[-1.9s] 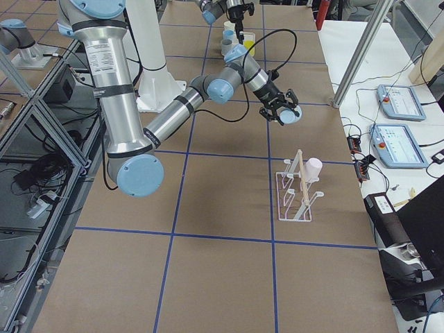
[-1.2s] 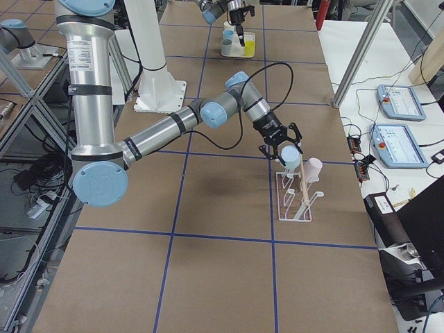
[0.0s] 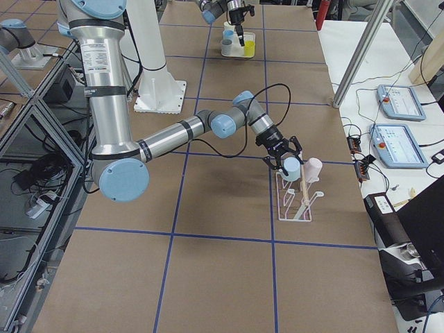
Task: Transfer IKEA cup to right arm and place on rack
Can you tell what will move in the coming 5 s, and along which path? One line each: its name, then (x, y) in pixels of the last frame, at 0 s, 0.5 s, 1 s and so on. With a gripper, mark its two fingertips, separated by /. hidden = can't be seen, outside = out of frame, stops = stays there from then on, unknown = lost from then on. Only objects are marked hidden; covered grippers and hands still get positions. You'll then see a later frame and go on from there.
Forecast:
light blue cup: (291, 169) (291, 171) (291, 174) (290, 176) (288, 178) stops
robot's left gripper: (244, 47)/(243, 44) (244, 47)/(243, 44) (244, 47)/(243, 44) (244, 46)/(243, 44) (244, 45)/(243, 43) (250, 32)/(246, 33) (253, 20)/(247, 24) (246, 18)/(240, 23) (243, 20)/(238, 24) (240, 25)/(235, 30) (237, 30)/(231, 35)
robot's right gripper: (288, 176)/(302, 165) (289, 177)/(302, 167) (289, 180)/(301, 171) (285, 180)/(303, 167) (289, 168)/(307, 154) (276, 149)/(294, 142) (264, 118)/(278, 121) (256, 97)/(267, 106) (253, 95)/(264, 104) stops

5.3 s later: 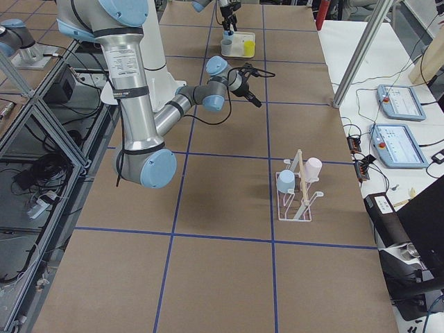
light blue cup: (228, 37) (229, 36) (230, 34) (239, 23) (246, 15) (242, 20) (242, 28) (242, 39) (242, 46) (240, 48) (238, 51)
robot's left gripper: (237, 31)/(231, 36) (235, 35)/(233, 36) (235, 33)/(234, 33) (246, 16)/(246, 16) (252, 11)/(252, 11) (247, 19)/(247, 19) (237, 35)/(237, 34) (242, 44)/(242, 44) (244, 48)/(244, 47) (242, 51)/(242, 51) (239, 53)/(239, 53)
robot's right gripper: (250, 97)/(260, 106) (250, 97)/(260, 106) (250, 97)/(260, 106) (251, 95)/(261, 104) (252, 87)/(263, 96) (246, 80)/(259, 86) (238, 69)/(252, 74) (233, 65)/(248, 68) (231, 63)/(245, 66) stops

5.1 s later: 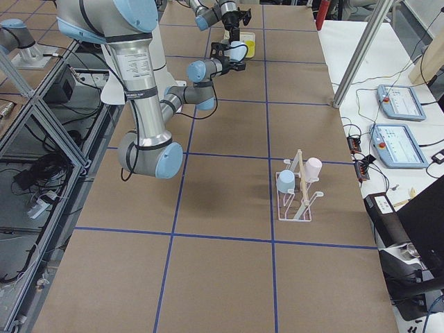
light blue cup: (238, 51) (238, 52) (237, 53) (238, 55) (244, 59) (266, 79) (288, 99) (302, 123) (316, 147) (325, 166) (322, 170)
robot's right gripper: (230, 61)/(245, 64) (230, 61)/(244, 64) (230, 61)/(243, 64) (232, 61)/(243, 63) (236, 64)/(247, 66) (258, 83)/(269, 83) (282, 107)/(293, 102) (304, 129)/(317, 118) (319, 155)/(333, 143) (322, 175)/(336, 164) (319, 176)/(332, 166)

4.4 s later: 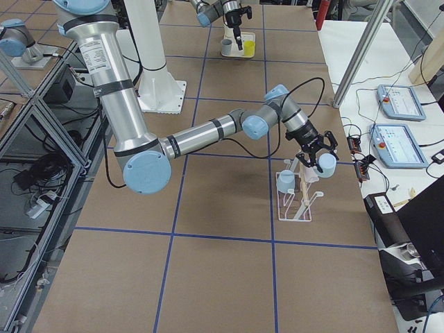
light blue cup: (326, 165) (323, 169) (321, 172) (319, 175) (318, 178) (317, 182) stops
robot's left gripper: (242, 50)/(241, 46) (242, 50)/(241, 46) (242, 50)/(241, 46) (242, 50)/(241, 46) (242, 50)/(241, 46) (242, 50)/(241, 46) (242, 50)/(242, 46) (241, 46)/(239, 42) (247, 27)/(241, 27) (254, 25)/(248, 29) (259, 32)/(254, 37)
robot's right gripper: (322, 172)/(336, 161) (320, 176)/(333, 165) (317, 179)/(331, 168) (316, 181)/(329, 171) (315, 185)/(327, 175) (315, 183)/(329, 171) (316, 175)/(333, 160) (313, 153)/(331, 138) (295, 134)/(314, 126) (269, 107)/(282, 111) (256, 90)/(266, 98)

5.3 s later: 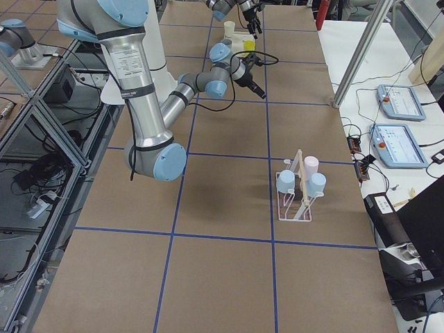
yellow cup: (249, 49) (249, 49) (249, 48) (248, 47) (248, 38) (248, 30) (246, 32) (244, 33) (242, 44) (240, 53) (239, 58)
robot's left gripper: (261, 34)/(257, 39) (260, 37)/(256, 42) (256, 39)/(251, 44) (254, 43)/(252, 44) (253, 36)/(252, 36) (254, 23)/(254, 23) (253, 20)/(253, 20) (247, 34)/(247, 34) (245, 46)/(245, 45) (242, 53)/(242, 53) (244, 58)/(244, 58)
robot's right gripper: (254, 89)/(264, 97) (254, 89)/(264, 97) (254, 87)/(264, 96) (254, 88)/(264, 96) (254, 88)/(264, 96) (253, 87)/(264, 95) (248, 87)/(260, 94) (240, 80)/(253, 85) (232, 73)/(245, 76) (230, 70)/(244, 73) (230, 69)/(243, 73)

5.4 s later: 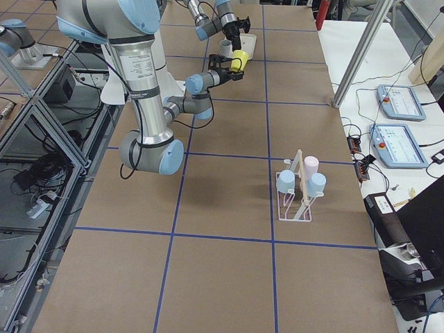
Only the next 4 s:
yellow cup: (239, 60) (237, 63) (237, 64) (237, 65) (239, 66) (242, 67) (245, 67) (258, 74) (276, 86)
robot's left gripper: (242, 60)/(242, 60) (240, 62)/(240, 62) (239, 64)/(239, 64) (239, 64)/(239, 64) (239, 64)/(239, 64) (240, 63)/(240, 57) (245, 56)/(245, 50) (249, 51)/(247, 46) (249, 50)/(247, 46)
robot's right gripper: (230, 69)/(243, 73) (230, 69)/(243, 73) (230, 69)/(243, 72) (230, 69)/(243, 72) (232, 68)/(242, 70) (234, 71)/(244, 73) (240, 71)/(250, 73) (249, 77)/(258, 79) (268, 91)/(278, 89)

